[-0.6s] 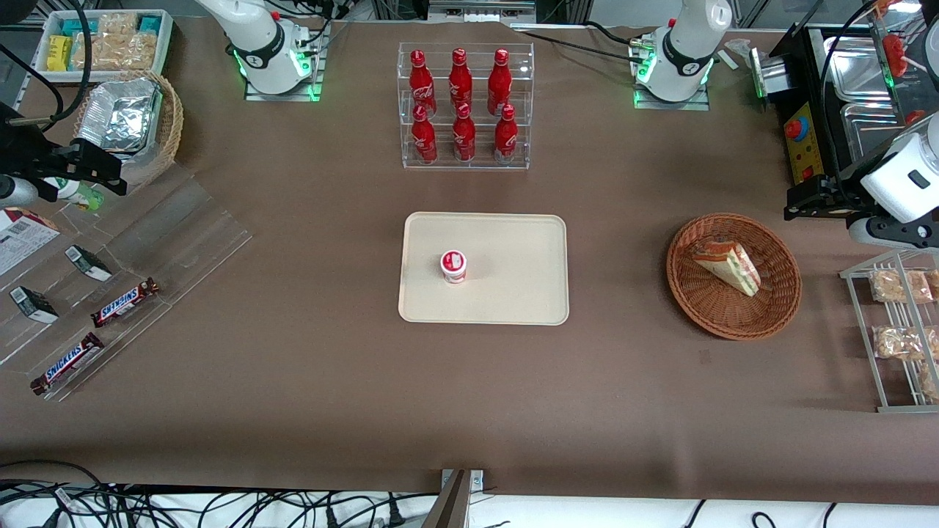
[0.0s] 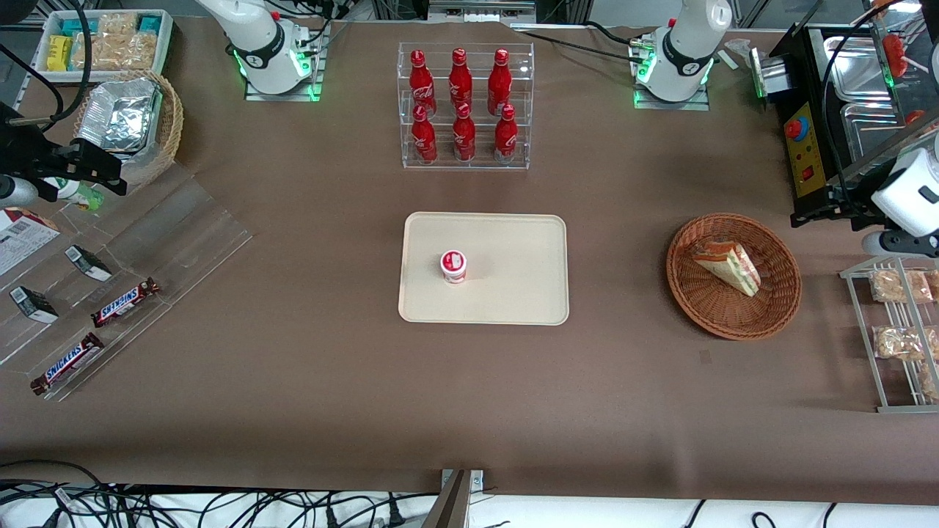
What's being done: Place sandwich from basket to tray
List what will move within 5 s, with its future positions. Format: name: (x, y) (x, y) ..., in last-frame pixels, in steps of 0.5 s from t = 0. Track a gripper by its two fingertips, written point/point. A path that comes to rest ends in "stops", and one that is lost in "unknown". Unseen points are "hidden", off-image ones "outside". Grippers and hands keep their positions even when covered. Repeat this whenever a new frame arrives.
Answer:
wrapped triangular sandwich: (729, 267) (729, 267) (729, 267) (729, 267) (729, 267) (729, 267) (730, 267) (732, 264) (748, 259) (730, 246) (656, 234)
gripper: (794, 222)/(850, 226) (790, 242)/(837, 228) (761, 258)/(795, 233) (741, 264)/(766, 237) (732, 273)/(753, 245) (721, 280)/(739, 252) (718, 278)/(730, 258) (723, 266)/(727, 260) (739, 255)/(744, 249) (731, 240)/(739, 235) (645, 220)/(655, 219)

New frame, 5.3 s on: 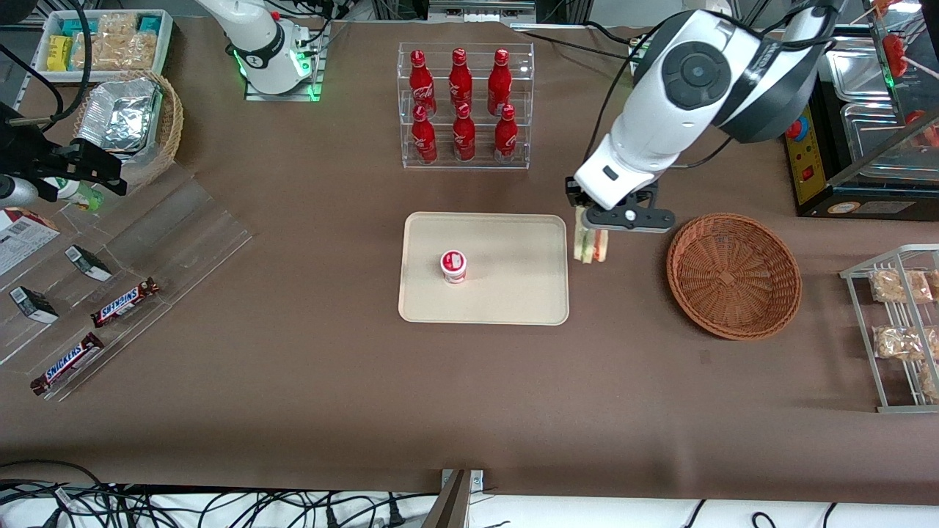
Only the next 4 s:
wrapped triangular sandwich: (591, 227) (556, 245) (536, 256) stops
gripper: (587, 211)/(596, 211) (551, 231)/(560, 232) (528, 245)/(536, 246) (525, 251)/(532, 251) (516, 251)/(538, 252) (513, 263)/(554, 261) (579, 290)/(625, 277) (634, 285)/(682, 269) (694, 258)/(745, 249)

